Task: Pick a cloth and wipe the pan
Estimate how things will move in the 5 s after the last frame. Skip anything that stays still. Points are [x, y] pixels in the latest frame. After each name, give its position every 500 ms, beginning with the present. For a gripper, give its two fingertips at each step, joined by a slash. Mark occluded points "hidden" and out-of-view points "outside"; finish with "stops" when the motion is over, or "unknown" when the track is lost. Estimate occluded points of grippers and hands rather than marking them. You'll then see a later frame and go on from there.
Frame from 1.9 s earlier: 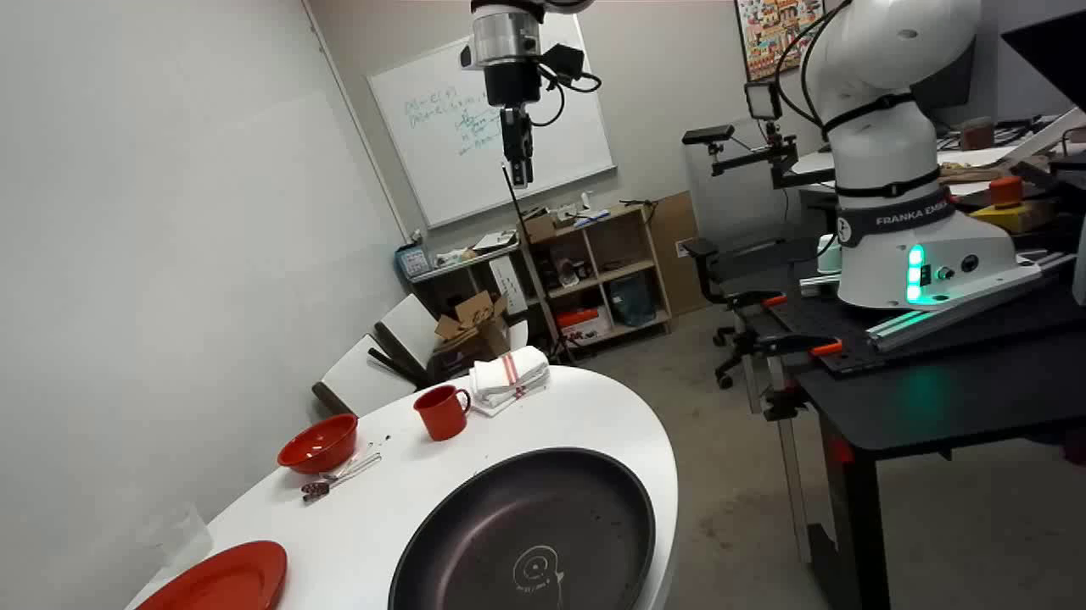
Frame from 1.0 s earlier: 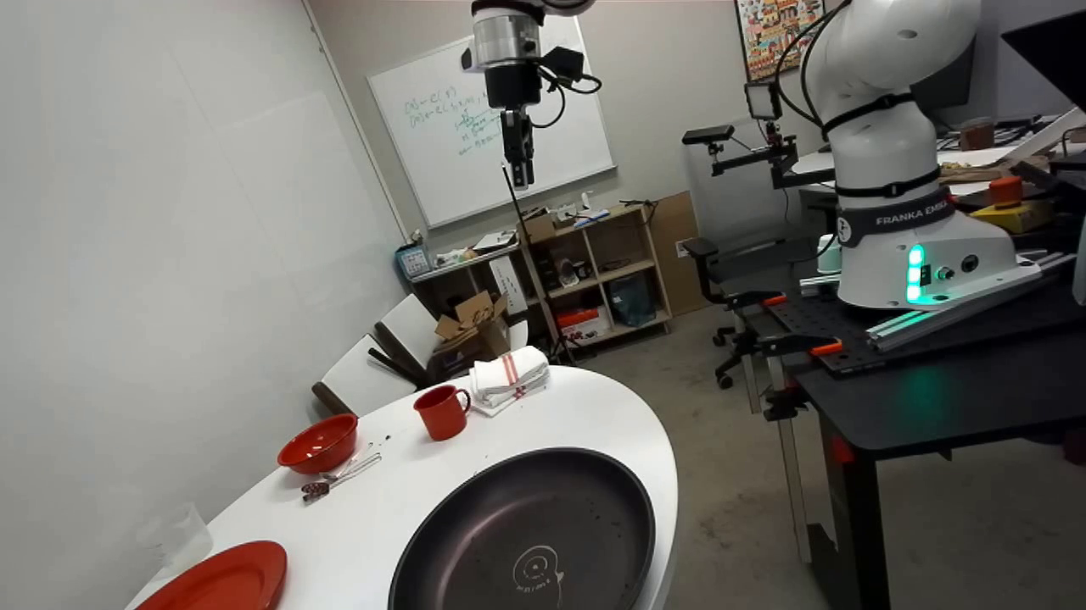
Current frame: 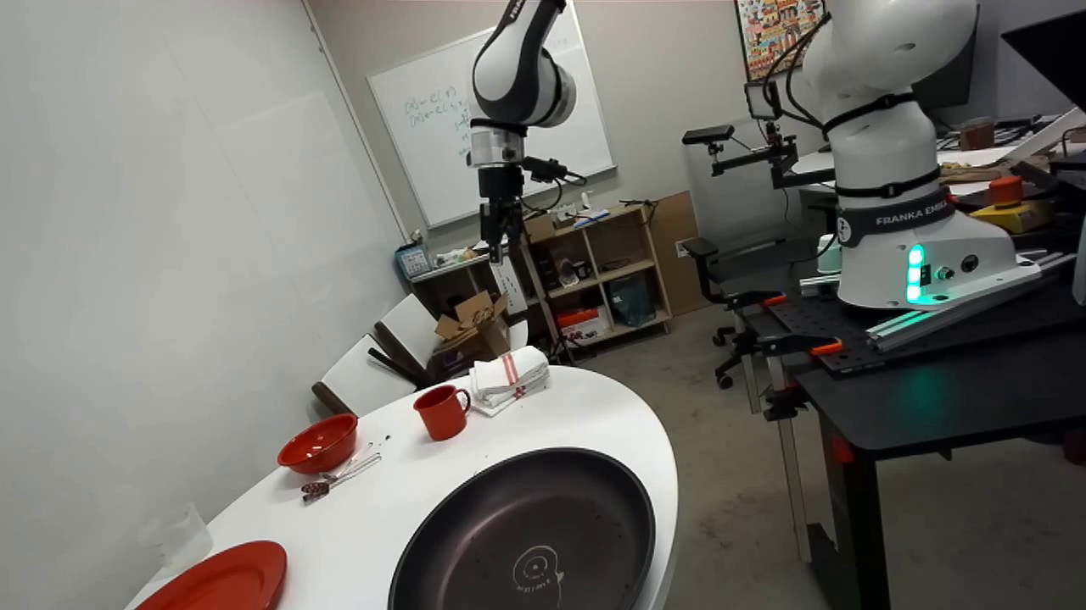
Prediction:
gripper: [512, 260]/[496, 268] [518, 289]/[501, 300] [532, 305]/[520, 324] [536, 308]/[533, 331] [530, 316]/[538, 340] [517, 320]/[531, 345] [508, 338]/[521, 363] [511, 353]/[524, 378] [522, 361]/[534, 386] stops

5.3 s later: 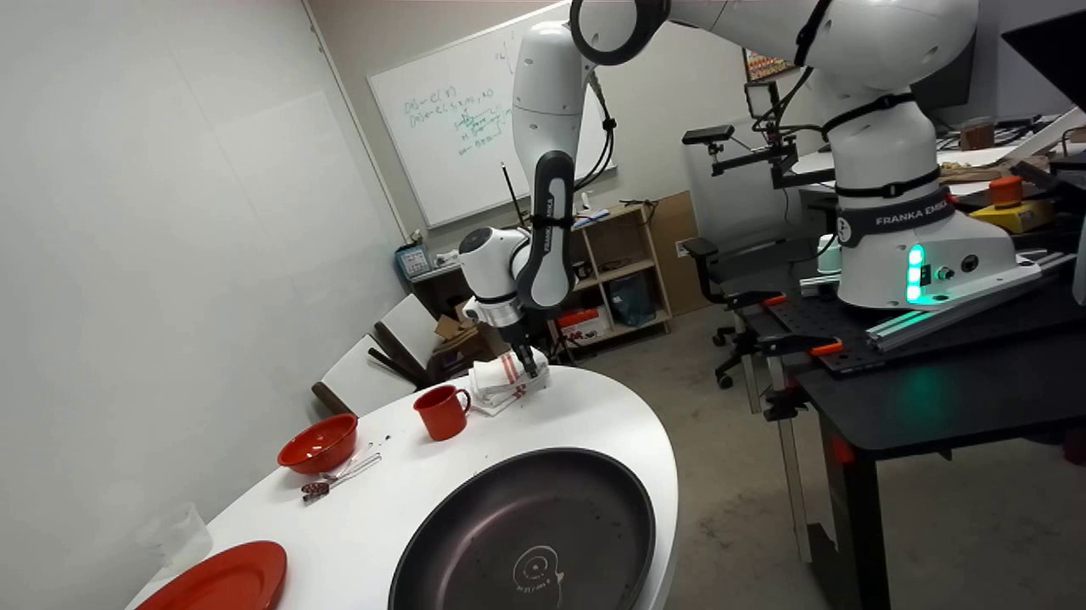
white cloth with red stripes: [509, 374] [504, 367] [499, 359] [498, 348] [498, 335] [499, 321] [500, 358] [502, 419] [517, 473] [541, 500] [548, 511]
gripper: [527, 365]/[532, 376] [526, 370]/[527, 372] [507, 350]/[508, 351] [496, 298]/[496, 299] [486, 270]/[486, 272] [494, 276]/[495, 277] [493, 310]/[495, 311] [492, 372]/[494, 374] [502, 423]/[504, 424] [531, 457]/[534, 458] [532, 457]/[534, 458]

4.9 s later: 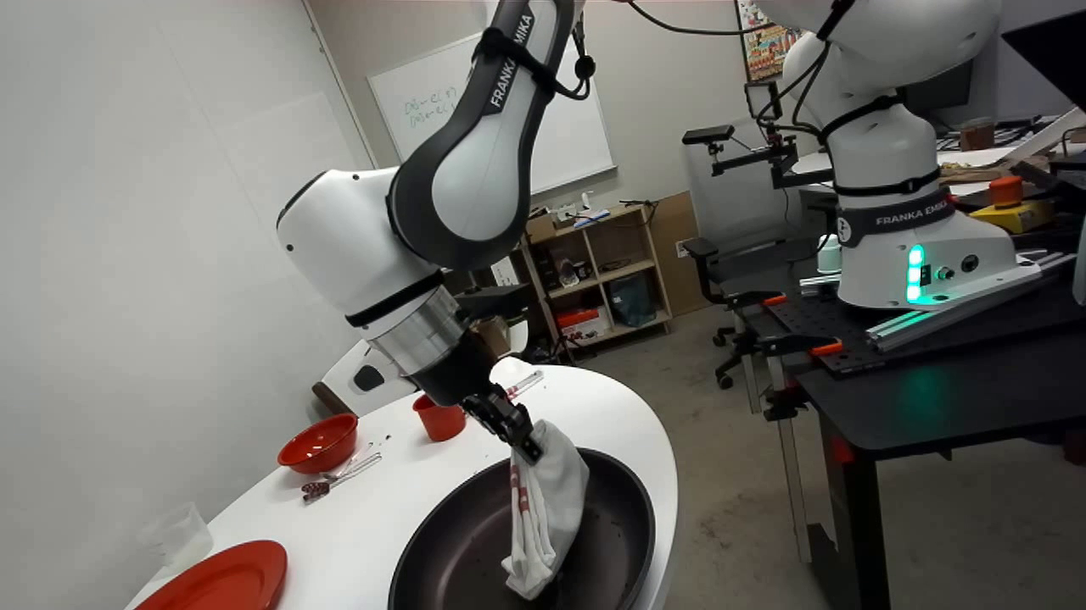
white cloth with red stripes: [546, 505] [553, 529] [553, 553] [531, 562] [504, 566] [491, 564] [482, 568] [509, 598] [560, 595] [568, 566] [572, 546]
gripper: [531, 457]/[534, 458] [536, 479]/[539, 480] [541, 540]/[544, 542] [525, 587]/[528, 590] [482, 575]/[484, 578] [463, 546]/[464, 549] [467, 585]/[469, 588] outside [549, 608]/outside [561, 570]/[564, 571] [564, 547]/[567, 549]

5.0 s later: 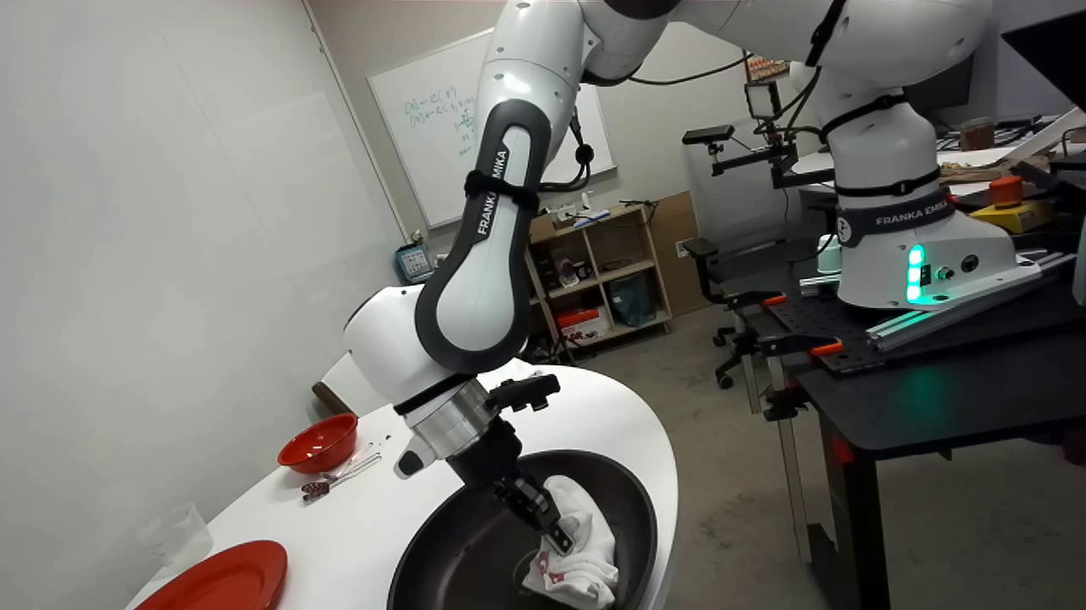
white cloth with red stripes: [572, 546] [574, 546] [575, 549] [554, 558] [518, 566] [479, 581] [457, 595] [457, 593] [471, 586] [489, 580] [508, 574]
gripper: [564, 547]/[567, 549] [568, 551]/[570, 552] [567, 555]/[570, 557] [552, 568]/[555, 571] [501, 575]/[504, 577] [461, 593]/[464, 596] [433, 608]/outside [440, 608]/outside outside [454, 608]/outside [485, 597]/[488, 601]

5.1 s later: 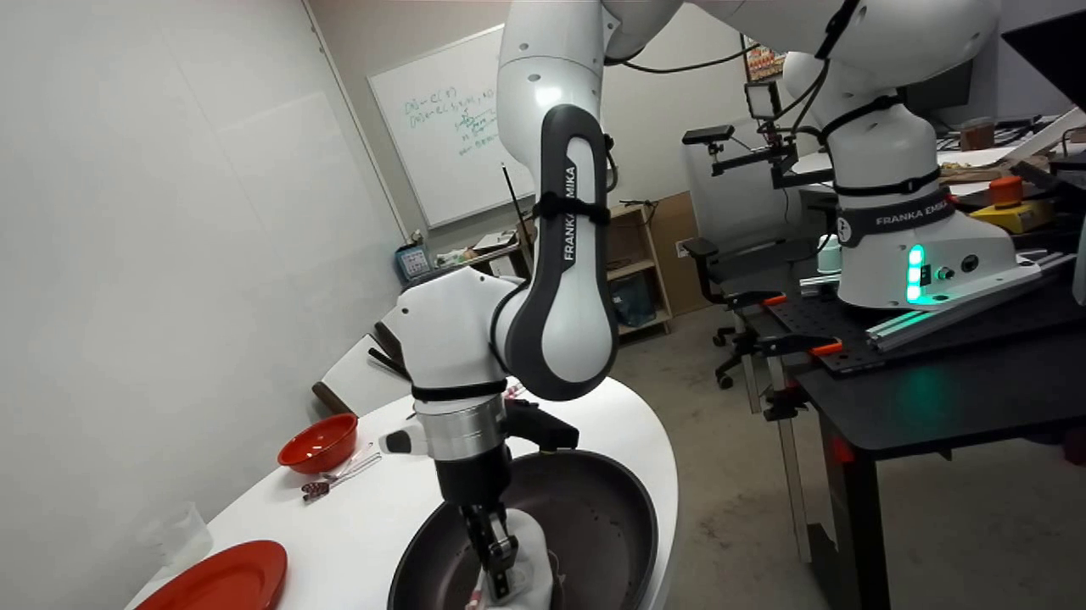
white cloth with red stripes: [512, 573] [565, 555] [585, 543] [590, 534] [595, 525] [570, 528] [540, 533] [505, 538] [471, 549] [453, 559] [448, 559]
gripper: [497, 592]/[499, 596] [550, 564]/[552, 567] [591, 537]/[593, 540] [593, 533]/[595, 536] [585, 525]/[586, 528] [569, 523]/[571, 526] [537, 529]/[539, 532] [496, 535]/[497, 538] [455, 543]/[456, 547] [443, 563]/[444, 567] [433, 548]/[434, 552]

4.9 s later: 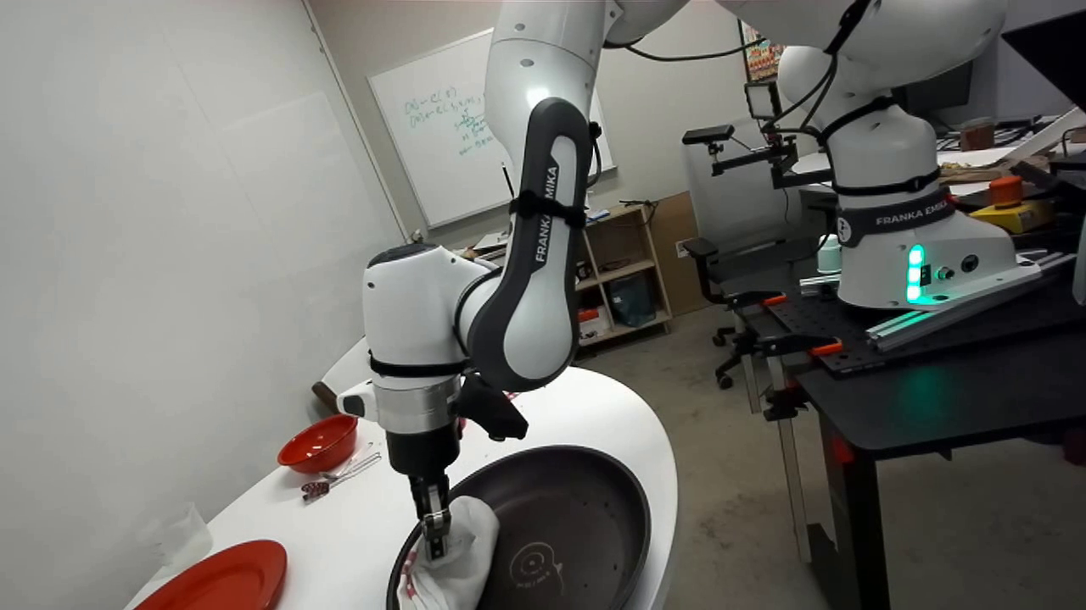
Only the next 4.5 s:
white cloth with red stripes: [448, 563] [450, 537] [478, 489] [500, 447] [493, 398] [492, 373] [490, 361] [489, 359] [483, 351] [477, 343]
gripper: [434, 553]/[435, 557] [443, 499]/[444, 502] [477, 449]/[477, 451] [504, 410]/[504, 411] [500, 362]/[499, 362] [499, 341]/[498, 341] [496, 329]/[494, 329] [495, 330]/[494, 330] [494, 327]/[492, 326] [482, 318]/[479, 318]

